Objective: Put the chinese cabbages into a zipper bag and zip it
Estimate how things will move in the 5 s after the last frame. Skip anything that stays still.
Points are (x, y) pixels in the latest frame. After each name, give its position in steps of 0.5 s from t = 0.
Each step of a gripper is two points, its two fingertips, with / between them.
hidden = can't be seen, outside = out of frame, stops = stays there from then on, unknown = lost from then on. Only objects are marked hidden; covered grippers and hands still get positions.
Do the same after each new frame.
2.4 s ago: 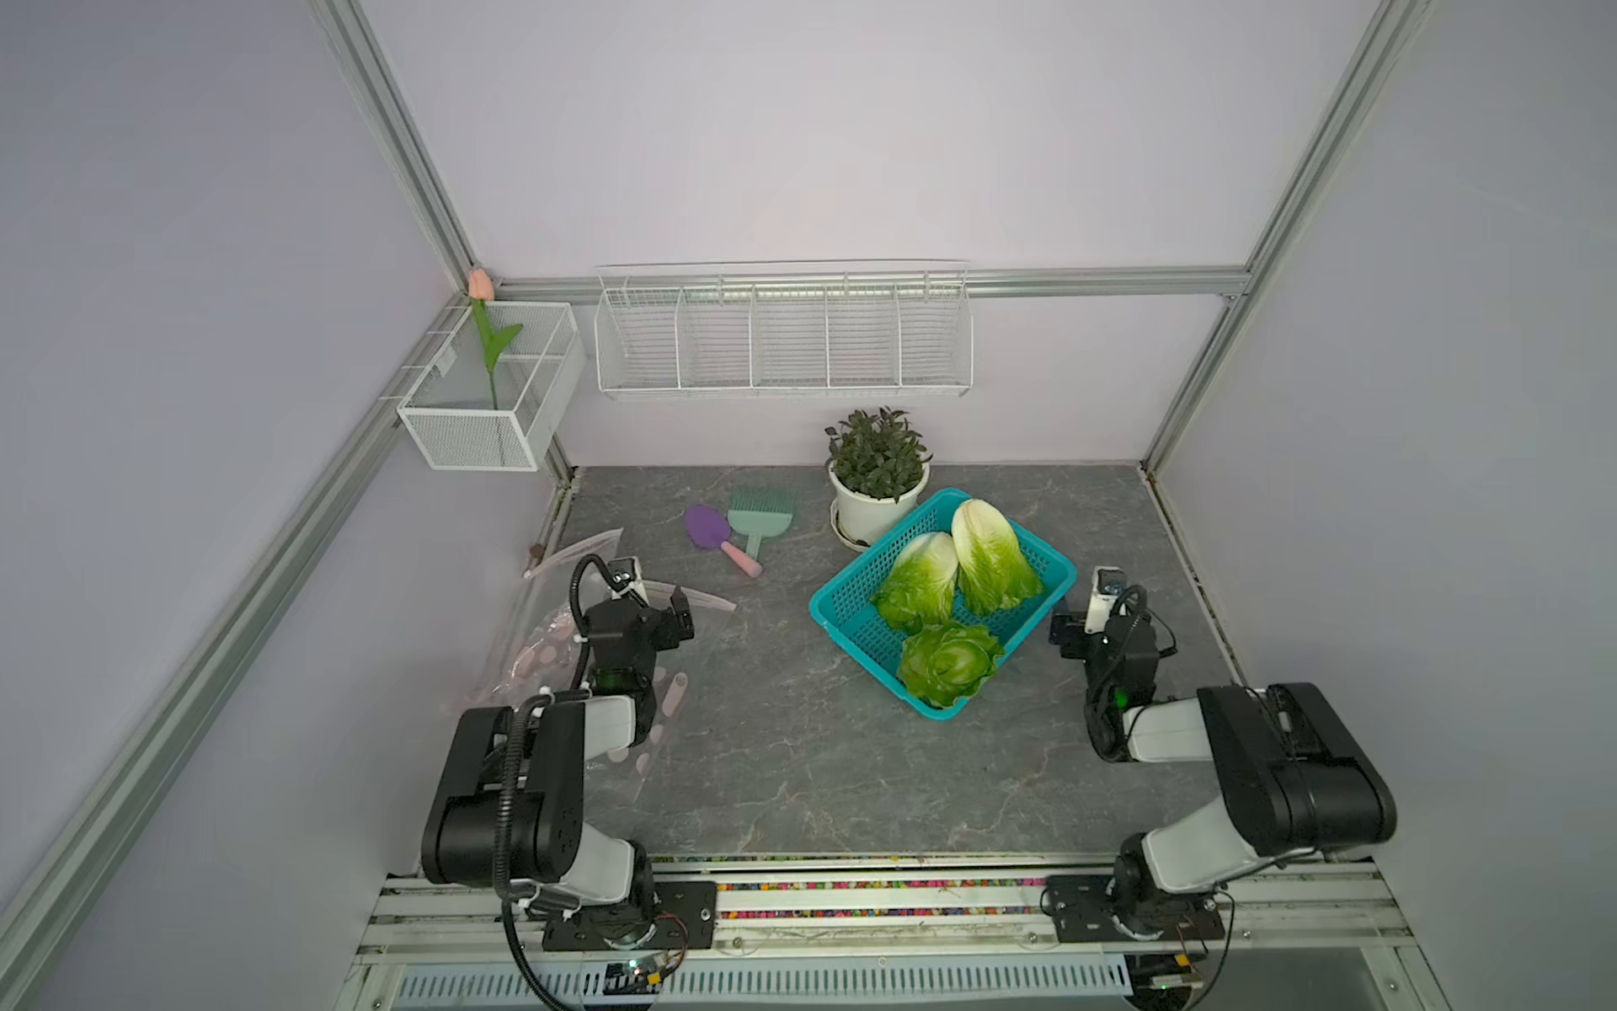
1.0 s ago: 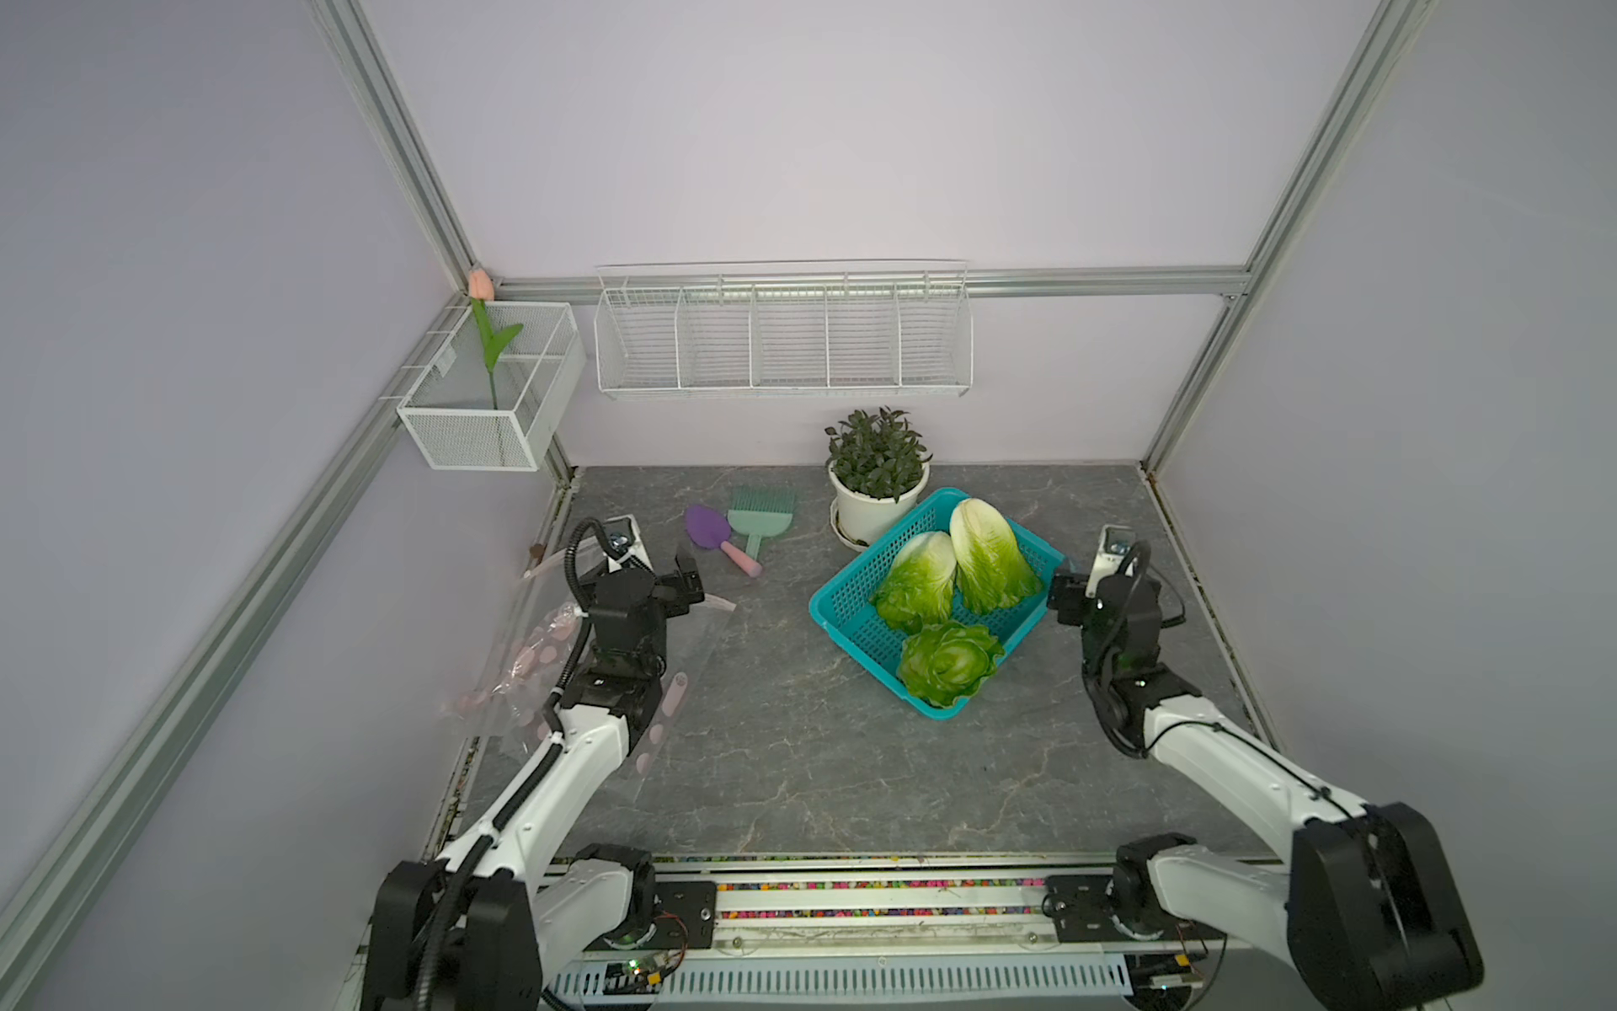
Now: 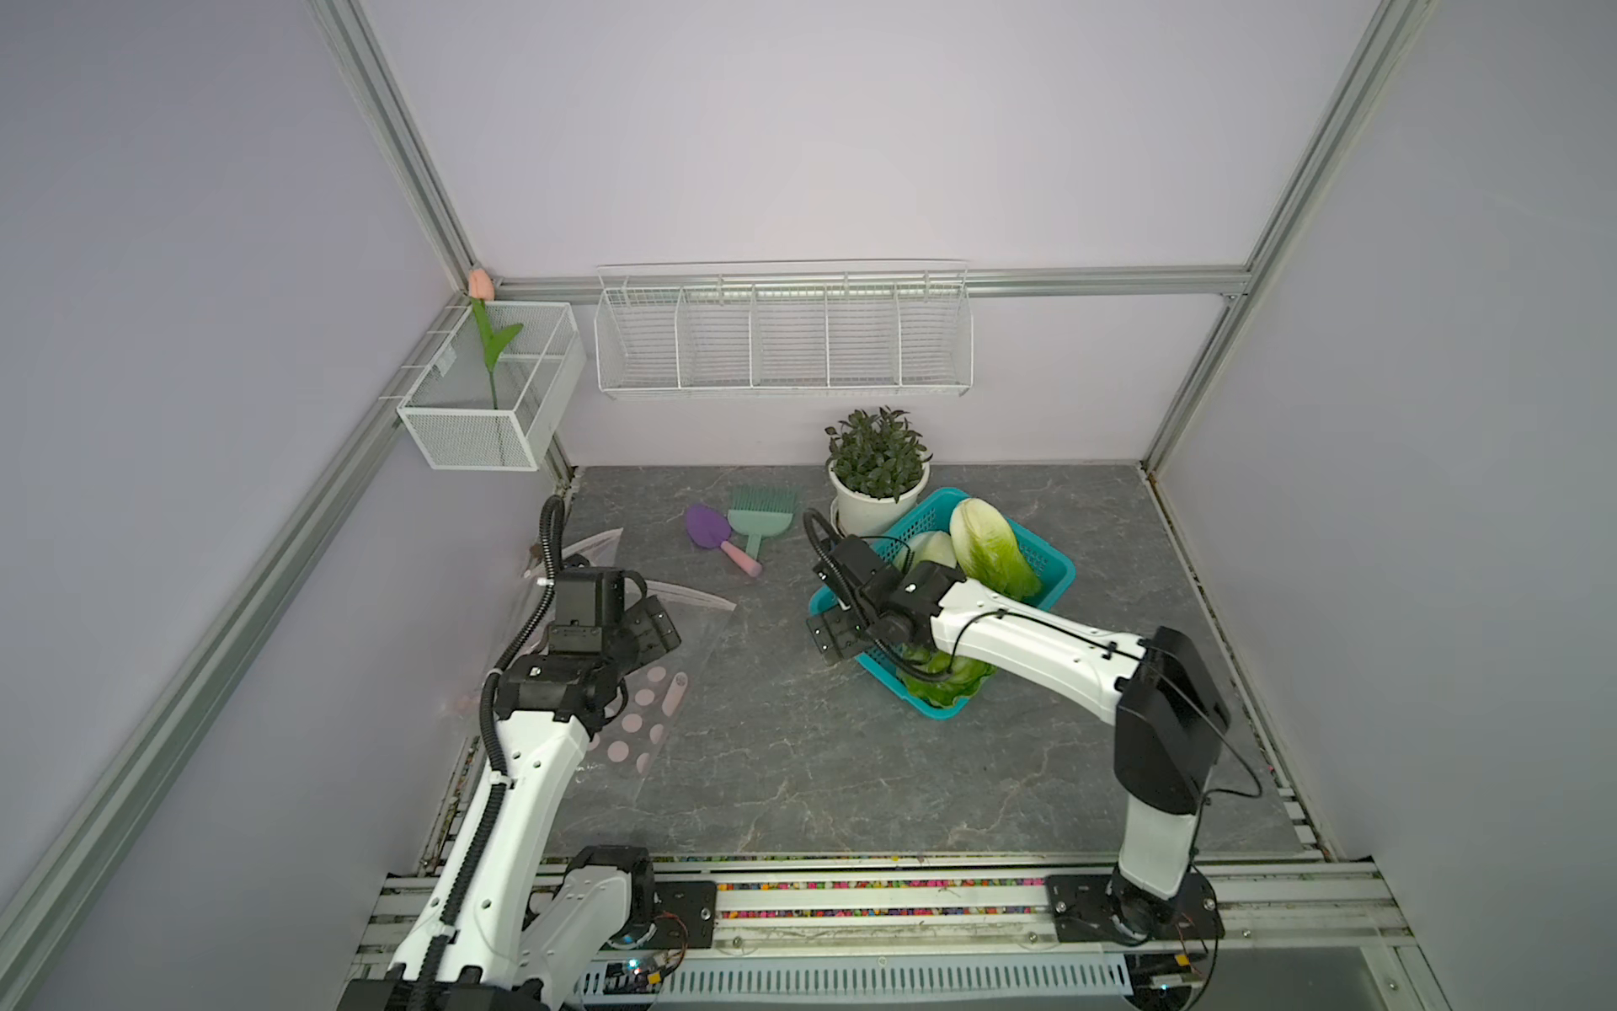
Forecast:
clear zipper bag with pink dots: (632, 677) (632, 677) (638, 681) (672, 685) (688, 687) (685, 690) (687, 690) (687, 690) (683, 700) (704, 693) (714, 692)
teal plastic basket: (942, 604) (968, 596) stops
chinese cabbage: (947, 662) (971, 656) stops
robot's left gripper: (603, 649)/(662, 619) (620, 640)/(680, 612) (651, 643)/(705, 616) (768, 655)/(814, 633) (645, 615)/(705, 581) (650, 706)/(700, 681) (698, 690)/(699, 689) (704, 696)/(705, 695) (702, 696)/(704, 695) (701, 598)/(743, 578) (756, 592)/(791, 578)
robot's right gripper: (823, 635)/(878, 607) (871, 644)/(919, 617) (792, 635)/(842, 605) (819, 635)/(870, 613) (774, 647)/(824, 627) (742, 670)/(790, 648) (742, 593)/(782, 582) (731, 617)/(771, 596) (747, 635)/(752, 631) (796, 624)/(801, 622) (805, 636)/(812, 633)

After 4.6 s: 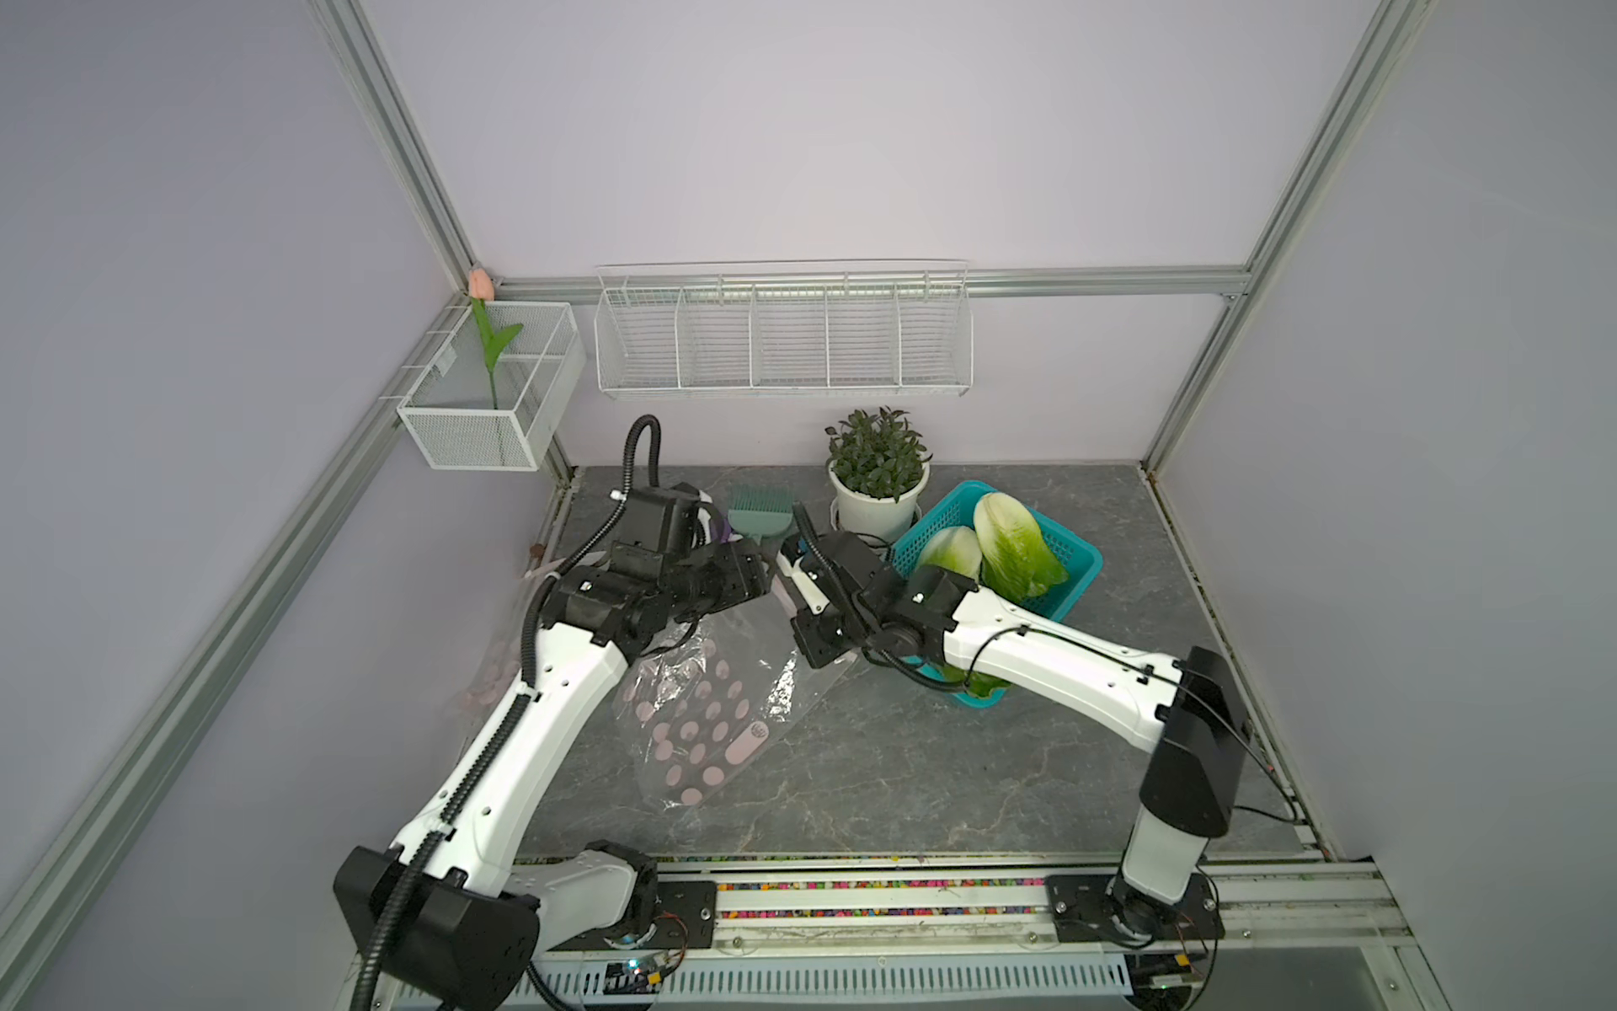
clear zipper bag with pink dots: (710, 690) (715, 693) (725, 693) (745, 690) (768, 676) (766, 653) (769, 643) (771, 638) (768, 639) stops
robot's left gripper: (727, 585)/(773, 566) (760, 592)/(794, 578) (765, 592)/(798, 573) (797, 575)/(798, 575) (810, 575)/(811, 575) (809, 567)/(810, 567) (793, 578)/(820, 578) (791, 593)/(826, 588) (827, 590)/(829, 590) (801, 580)/(803, 580) (819, 585)/(821, 585)
robot's right gripper: (797, 631)/(802, 628) (805, 636)/(812, 632) (806, 628)/(813, 624) (808, 633)/(819, 628) (841, 606)/(872, 604) (836, 619)/(847, 619) (842, 602)/(844, 602) (834, 599)/(835, 599) (835, 605)/(837, 605) (895, 614)/(941, 617) (920, 658)/(985, 659)

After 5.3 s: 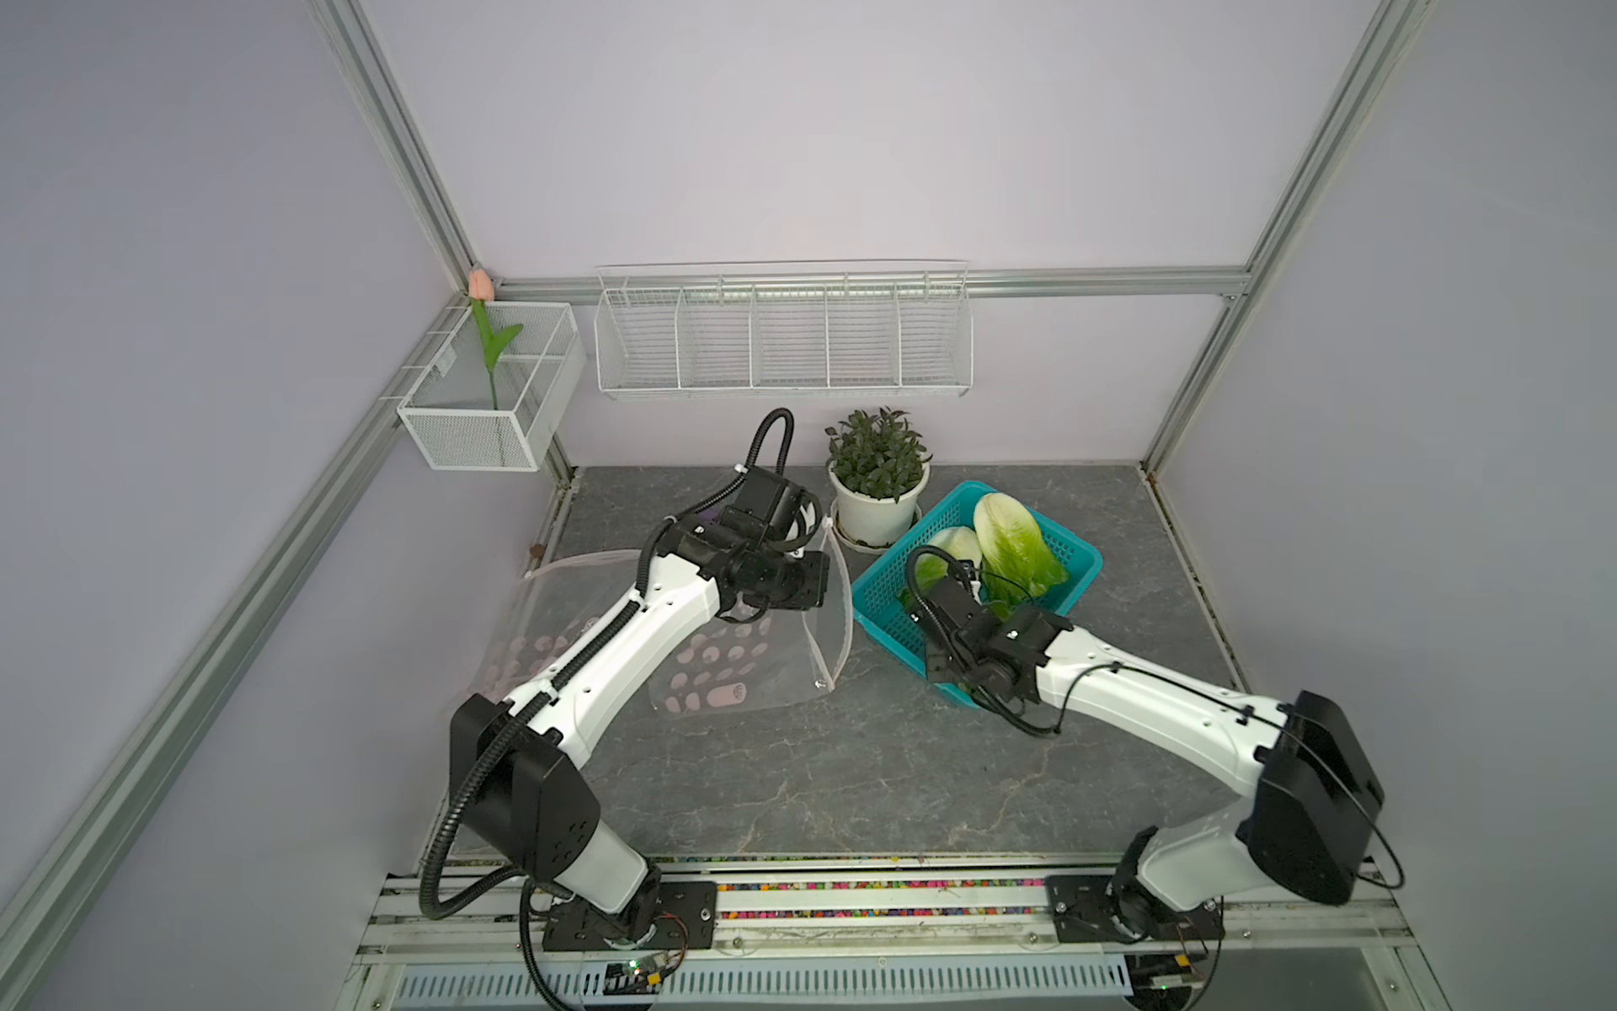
clear zipper bag with pink dots: (753, 634) (751, 628) (760, 613) (772, 613) (786, 632) stops
chinese cabbage: (975, 652) (917, 612) (897, 624) (886, 630) (880, 620) (864, 619) (854, 618) (863, 612) stops
robot's left gripper: (819, 592)/(821, 592) (820, 577)/(821, 577) (815, 577)/(817, 577) (853, 573)/(855, 574) (867, 601)/(869, 601) (873, 575)/(875, 575) (850, 571)/(852, 571) (856, 568)/(857, 568) stops
robot's right gripper: (948, 646)/(960, 646) (924, 616)/(928, 615) (877, 617)/(880, 616) (878, 627)/(881, 626) (871, 590)/(872, 592) (843, 602)/(856, 609) (876, 585)/(895, 595) (922, 660)/(933, 665) (902, 626)/(915, 633) (891, 615)/(904, 622) (885, 614)/(893, 620)

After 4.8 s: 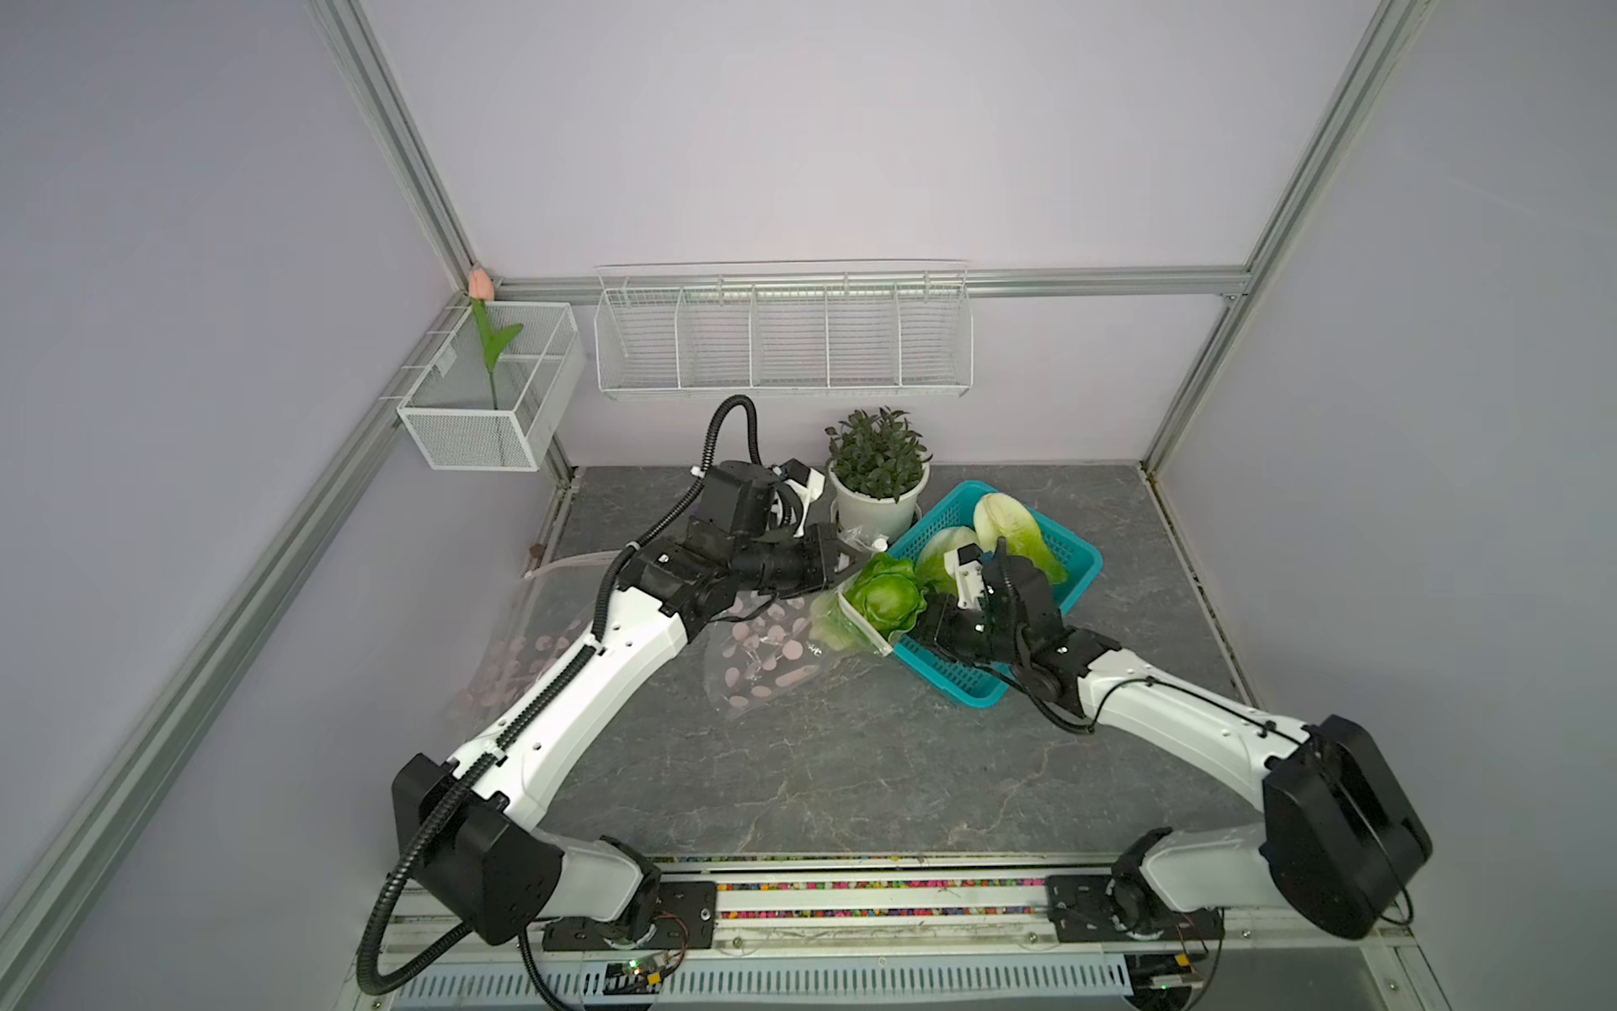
clear zipper bag with pink dots: (791, 634) (794, 629) (806, 592) (742, 597) (757, 618) (769, 633) stops
teal plastic basket: (975, 594) (975, 594) (975, 594) (975, 593) (972, 588) (970, 584) (966, 581) stops
chinese cabbage: (872, 604) (856, 602) (802, 597) (709, 634) (724, 651) (737, 664) stops
chinese cabbage: (947, 574) (947, 574) (947, 574) (947, 574) (944, 572) (939, 575) (927, 587) (921, 589) (921, 597) (937, 579) (882, 609)
robot's left gripper: (863, 562)/(864, 561) (836, 561)/(838, 560) (760, 534)/(762, 534) (769, 541)/(771, 540) (831, 577)/(833, 576) (829, 573)/(831, 573) (824, 569)/(826, 569) (823, 573)/(824, 573) (827, 579)/(829, 579) (811, 572)/(813, 572) (803, 570)/(804, 570)
robot's right gripper: (889, 617)/(902, 625) (882, 609)/(884, 610) (860, 572)/(862, 572) (828, 582)/(834, 584) (914, 583)/(965, 596) (946, 602)/(959, 603) (951, 611)/(961, 599) (939, 579)/(990, 574) (904, 590)/(946, 612) (925, 579)/(929, 580) (883, 615)/(885, 615)

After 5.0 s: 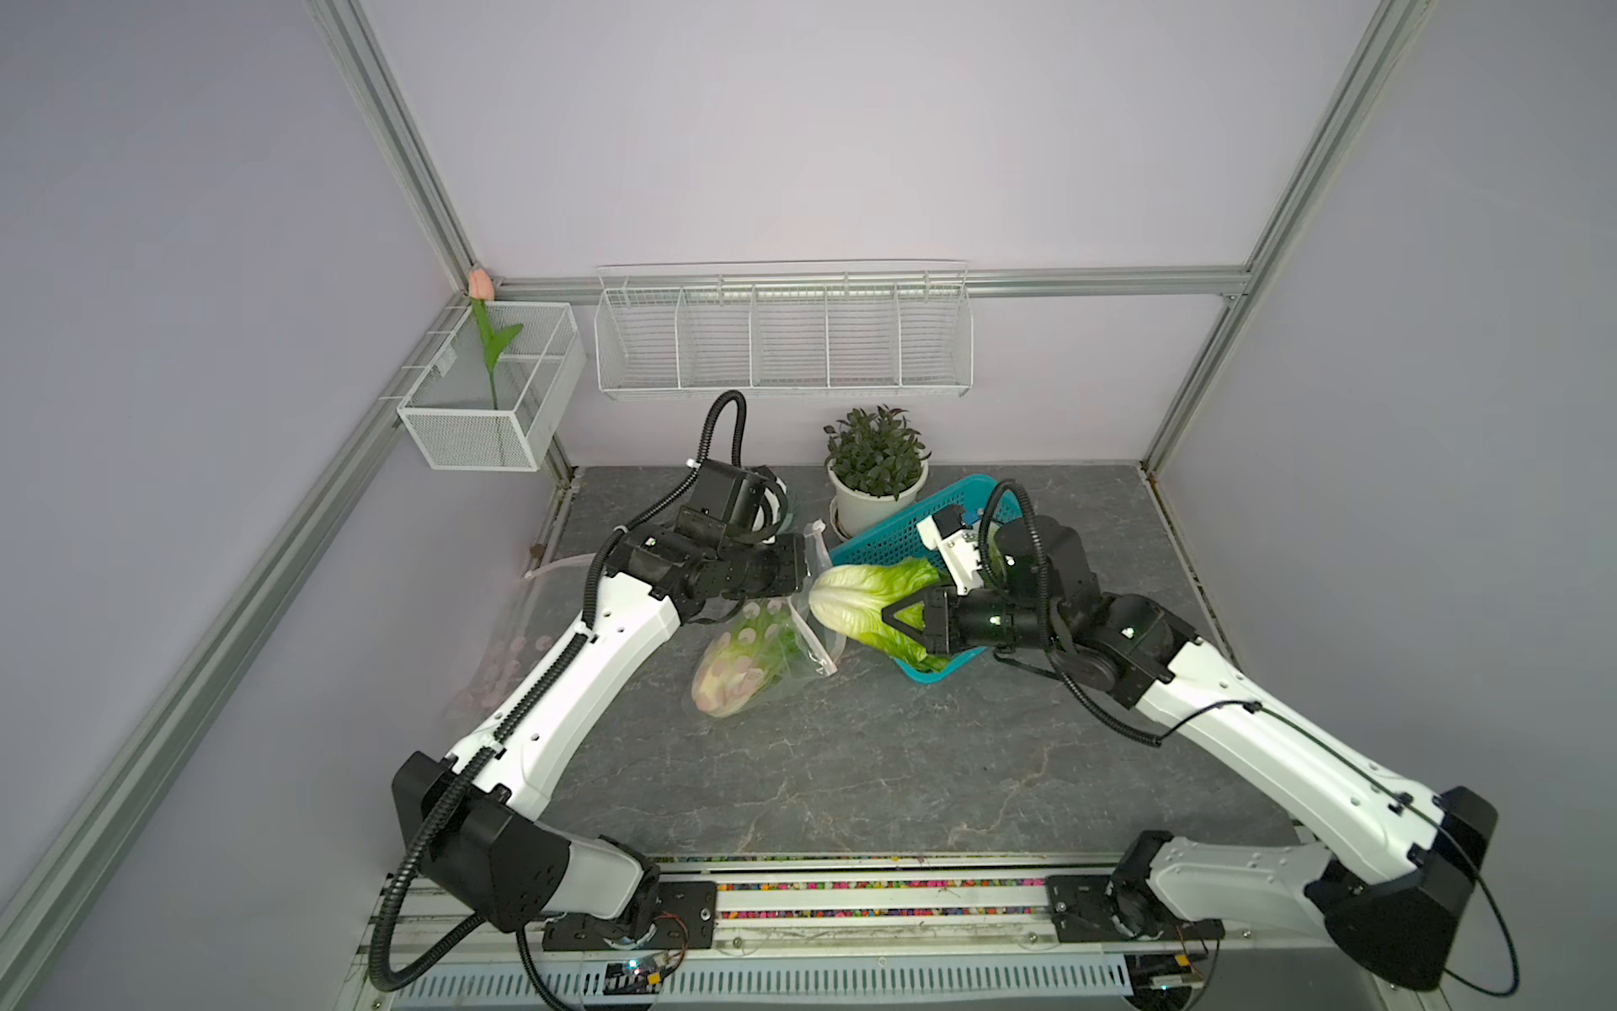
clear zipper bag with pink dots: (765, 629) (768, 634) (772, 634) (780, 632) (796, 616) (787, 604) stops
chinese cabbage: (743, 662) (743, 665) (746, 662) (752, 657) (764, 640) stops
chinese cabbage: (882, 609) (864, 637) (855, 629) (837, 615) (832, 602) (818, 591) (823, 591) (818, 591) (817, 591) (819, 591) (793, 604)
robot's left gripper: (803, 570)/(804, 570) (797, 576)/(803, 576) (805, 587)/(807, 587) (835, 576)/(837, 576) (841, 571)/(842, 571) (809, 540)/(810, 539) (812, 543)/(814, 542) (812, 543)/(813, 542) (812, 543)/(813, 542) (812, 542)/(813, 542) (767, 550)/(768, 549)
robot's right gripper: (883, 615)/(885, 615) (859, 643)/(861, 642) (857, 642)/(860, 642) (832, 609)/(834, 609) (805, 572)/(816, 584) (844, 566)/(870, 585) (870, 628)/(890, 636) (860, 612)/(880, 620) (861, 612)/(880, 619) (855, 619)/(873, 624) (843, 574)/(848, 574)

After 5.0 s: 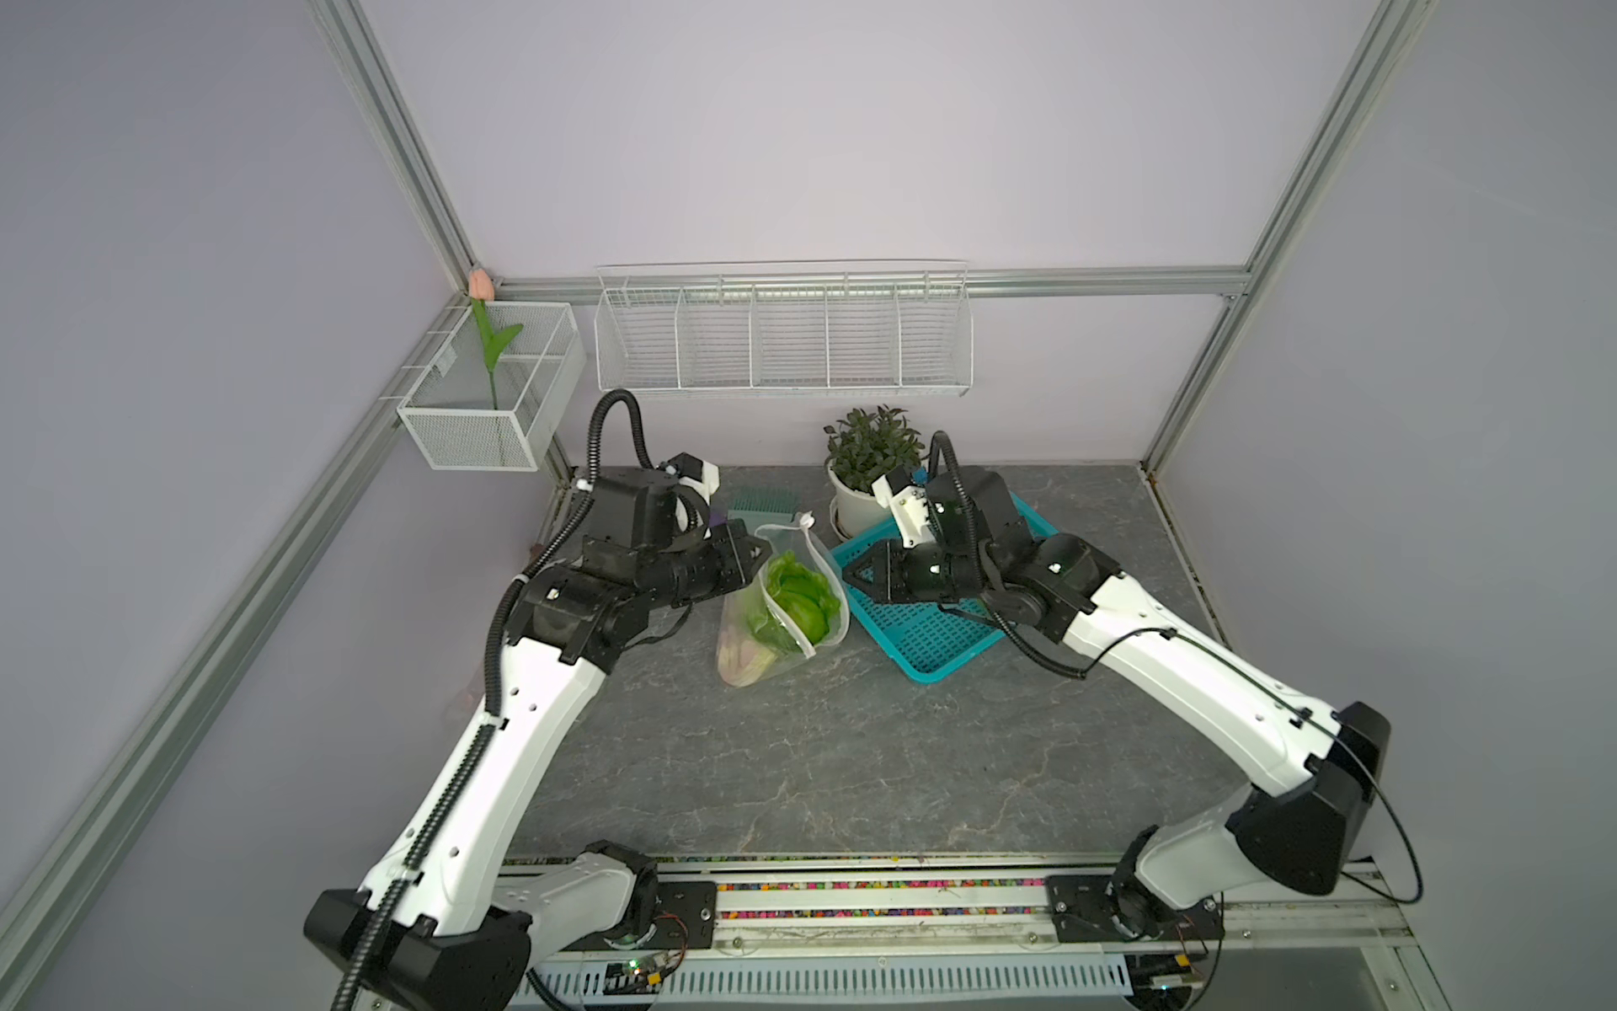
clear zipper bag with pink dots: (781, 604) (768, 616) (764, 613) (769, 606) (766, 607) (761, 609) (761, 612) (804, 625) (845, 634) stops
teal plastic basket: (958, 576) (958, 578) (973, 571) (999, 557) stops
chinese cabbage: (753, 639) (741, 665) (738, 662) (744, 648) (747, 645) (744, 646) (746, 656) (806, 680) (858, 694) stops
chinese cabbage: (793, 604) (775, 607) (772, 603) (779, 602) (774, 603) (767, 604) (765, 605) (804, 615) (843, 624) (851, 625) (857, 627)
chinese cabbage: (1003, 559) (1002, 559) (1010, 551) (1027, 539) stops
robot's left gripper: (767, 550)/(768, 549) (738, 549)/(740, 549) (748, 541)/(749, 540) (764, 531)/(765, 530) (768, 527)/(769, 526) (757, 523)/(759, 522) (738, 534)/(739, 533) (796, 546)/(810, 537) (702, 514)/(726, 505) (757, 546)/(774, 545) (788, 554)/(797, 556)
robot's right gripper: (843, 574)/(848, 574) (873, 602)/(905, 603) (906, 653)/(939, 638) (865, 641)/(909, 621) (767, 611)/(787, 596) (792, 612)/(798, 605) (810, 586)/(812, 583) (871, 553)/(873, 550) (875, 559)/(876, 556) (888, 560)/(889, 557) (891, 556)/(893, 553)

